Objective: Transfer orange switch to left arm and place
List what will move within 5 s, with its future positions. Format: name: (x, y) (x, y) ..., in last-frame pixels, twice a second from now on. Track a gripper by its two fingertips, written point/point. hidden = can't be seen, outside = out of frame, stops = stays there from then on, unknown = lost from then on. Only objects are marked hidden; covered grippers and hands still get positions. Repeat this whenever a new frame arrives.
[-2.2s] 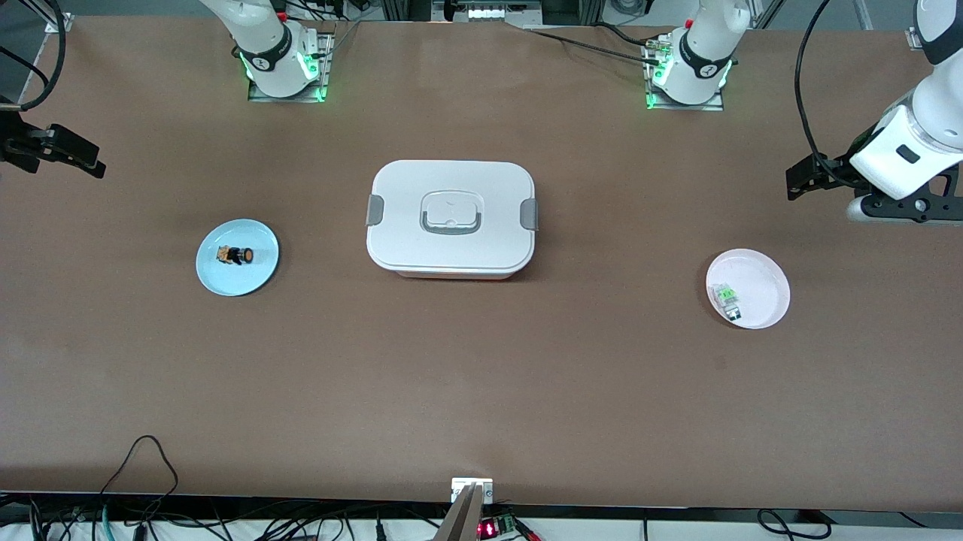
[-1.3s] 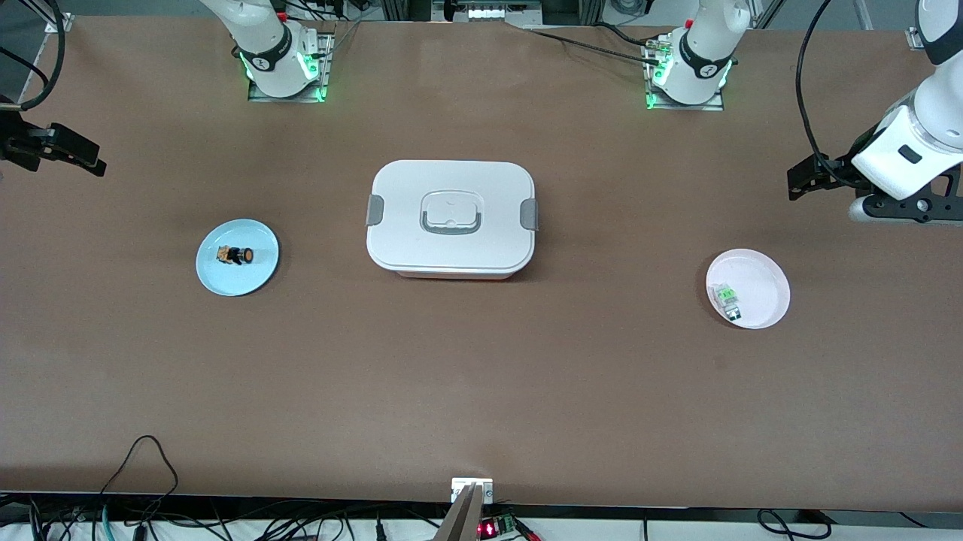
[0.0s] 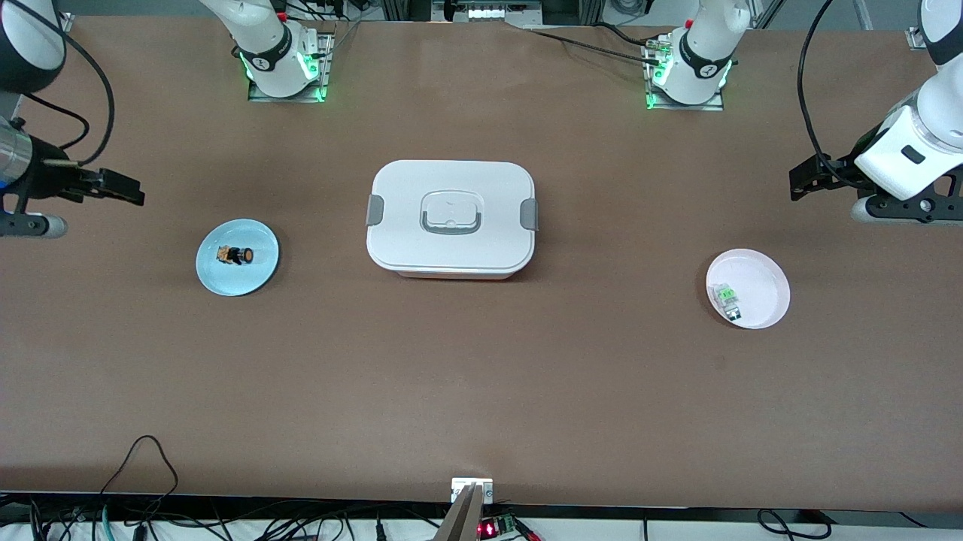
robot's right gripper: (84, 197)/(139, 199) (113, 231)/(164, 233) (159, 247)/(204, 249) (193, 246)/(233, 247) (203, 253)/(243, 254) (209, 258)/(247, 259) (212, 260)/(249, 259) (213, 259)/(251, 259) stops

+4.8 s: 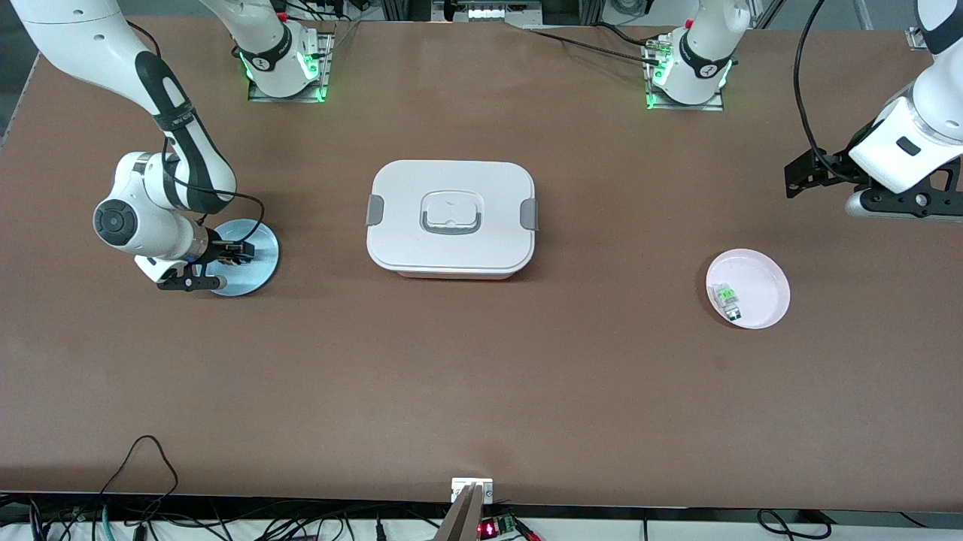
orange and black switch: (235, 255) (233, 252) (227, 251) (203, 251) (205, 261) (257, 251) (330, 235) (405, 219) (463, 220) (491, 219) (509, 219)
robot's left gripper: (790, 192)/(852, 195) (790, 192)/(852, 195) (790, 192)/(852, 195) (790, 192)/(852, 195) (789, 192)/(852, 195) (774, 188)/(833, 193) (726, 170)/(774, 182) (652, 162)/(683, 177) (591, 204)/(603, 209) (526, 224)/(538, 231) (561, 247)/(563, 249)
robot's right gripper: (220, 255)/(248, 255) (219, 258)/(247, 255) (210, 257)/(241, 251) (185, 260)/(220, 251) (196, 272)/(231, 253) (243, 270)/(273, 237) (305, 263)/(320, 220) (412, 241)/(414, 194) (470, 246)/(470, 200) (513, 247)/(514, 202) (528, 243)/(531, 199)

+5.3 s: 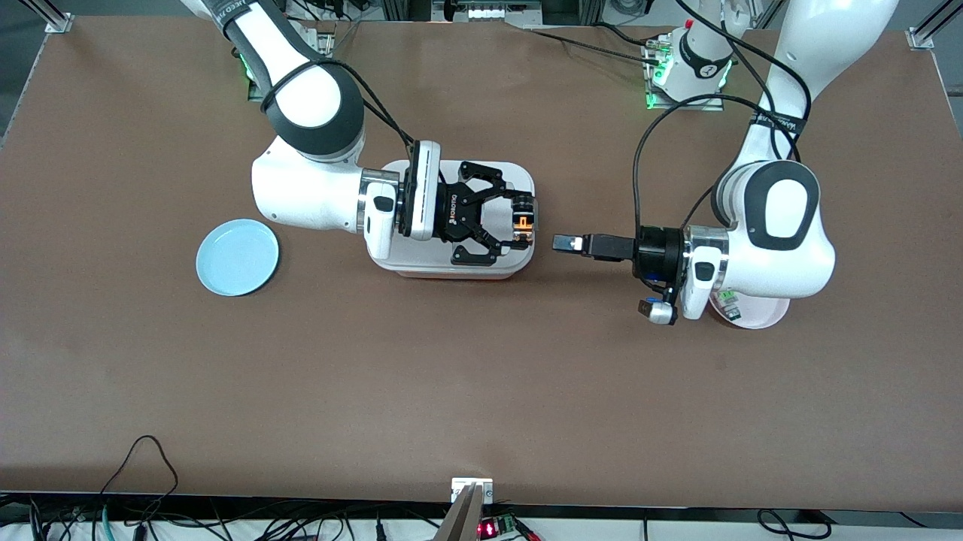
orange and black switch: (522, 219) (522, 219) (522, 219) (522, 220) (521, 221) (523, 218) (533, 203) (563, 186) (603, 173) (638, 162) hidden
robot's left gripper: (554, 242)/(556, 245) (535, 233)/(539, 237) (516, 226)/(520, 231) (516, 227)/(519, 231) (513, 223)/(517, 227) (516, 220)/(522, 226) (524, 202)/(533, 212) (557, 168)/(565, 182) (599, 154)/(606, 171) (640, 156)/(645, 175) (677, 168)/(679, 188)
robot's right gripper: (528, 243)/(530, 200) (527, 244)/(530, 200) (527, 246)/(529, 202) (527, 247)/(529, 203) (521, 254)/(525, 196) (488, 272)/(493, 214) (410, 275)/(418, 217) (345, 278)/(369, 230) (270, 273)/(312, 253) (228, 241)/(278, 241) (164, 240)/(218, 246)

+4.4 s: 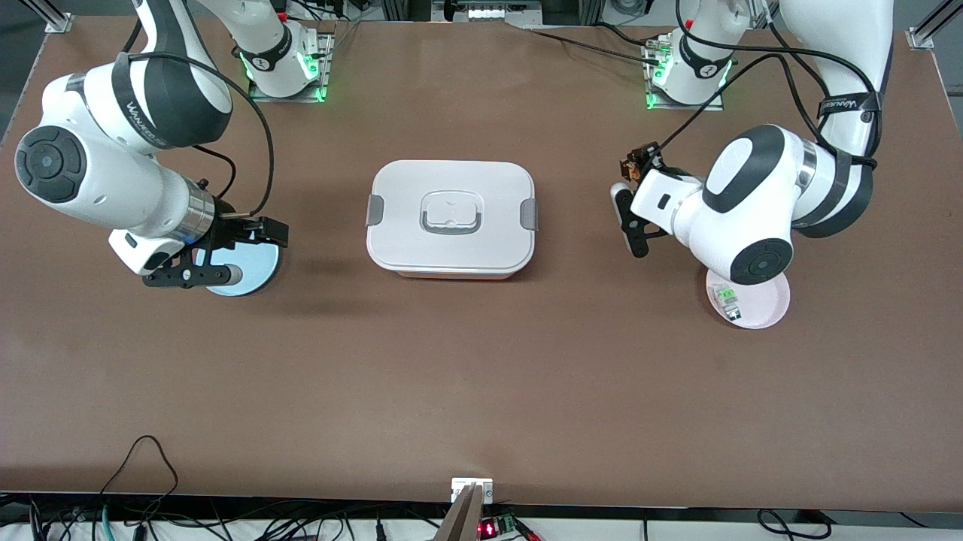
orange and black switch: (638, 162) hidden hidden hidden hidden hidden (752, 289) stops
robot's left gripper: (634, 155)/(639, 174) (672, 166)/(674, 186) (716, 196)/(715, 216) (762, 248)/(761, 267) (757, 275)/(757, 293) (750, 280)/(750, 297) (766, 264)/(768, 303) (782, 222)/(805, 264) (768, 197)/(817, 226) (791, 211)/(849, 220) (783, 205)/(842, 208)
robot's right gripper: (233, 244)/(282, 242) (175, 240)/(228, 244) (113, 238)/(167, 246) (97, 234)/(153, 241) (93, 225)/(149, 230) (64, 212)/(124, 215) (52, 166)/(114, 170) (50, 153)/(112, 157) (46, 145)/(109, 149) stops

